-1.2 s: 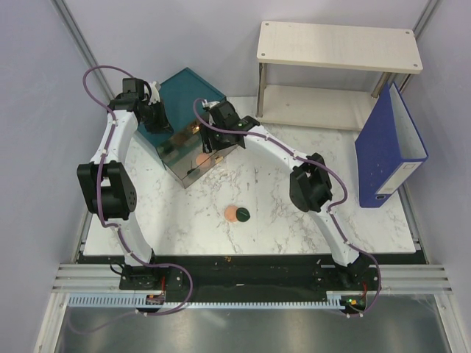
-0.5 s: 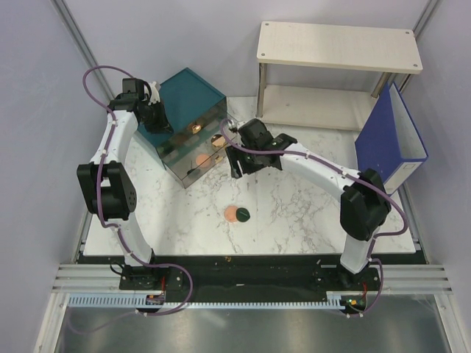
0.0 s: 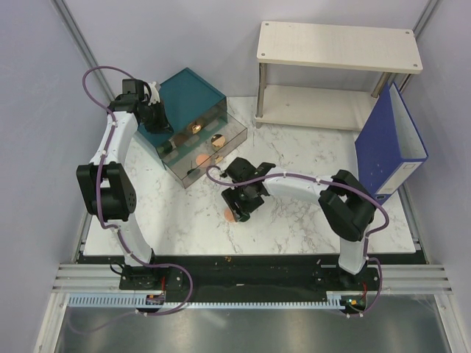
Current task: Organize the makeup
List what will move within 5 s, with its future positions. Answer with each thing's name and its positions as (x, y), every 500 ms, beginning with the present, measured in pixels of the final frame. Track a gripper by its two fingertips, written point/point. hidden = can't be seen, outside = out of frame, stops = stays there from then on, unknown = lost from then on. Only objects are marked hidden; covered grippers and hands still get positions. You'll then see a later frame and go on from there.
dark green round puff: (243, 215) hidden hidden hidden (197, 162) (197, 162) (197, 162) (197, 162) (197, 162) hidden (197, 162)
peach round puff: (232, 213) (232, 213) (232, 213) (232, 213) (232, 213) (232, 213) (231, 213) (223, 202) (208, 179) (192, 157) (189, 161)
robot's right gripper: (236, 219)/(249, 212) (244, 217)/(244, 217) (225, 194)/(225, 194) (191, 154)/(199, 152) (196, 157)/(208, 155) (226, 203)/(238, 197) (229, 218)/(240, 212) (232, 213)/(232, 213) (208, 180)/(208, 180) (193, 159)/(193, 159) (186, 156)/(196, 153)

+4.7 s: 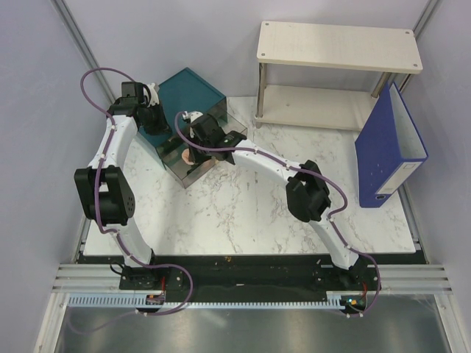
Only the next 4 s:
clear organizer drawer: (205, 150) (205, 150) (205, 150) (205, 150) (200, 145) (191, 137) (187, 133) stops
robot's left gripper: (172, 132)/(172, 132) (172, 132)/(172, 132) (172, 132)/(172, 132) (172, 132)/(172, 132) (172, 132)/(172, 132) (172, 132)/(172, 132) (172, 132)/(172, 132) (162, 137)/(166, 136) (168, 141)/(191, 140)
robot's right gripper: (191, 159)/(191, 158) (185, 154)/(199, 150) (220, 146)/(235, 146) (226, 146)/(226, 146) (221, 145)/(221, 145) (208, 133)/(208, 133) (205, 136)/(205, 136) (226, 135)/(227, 136) (267, 167)/(289, 166)

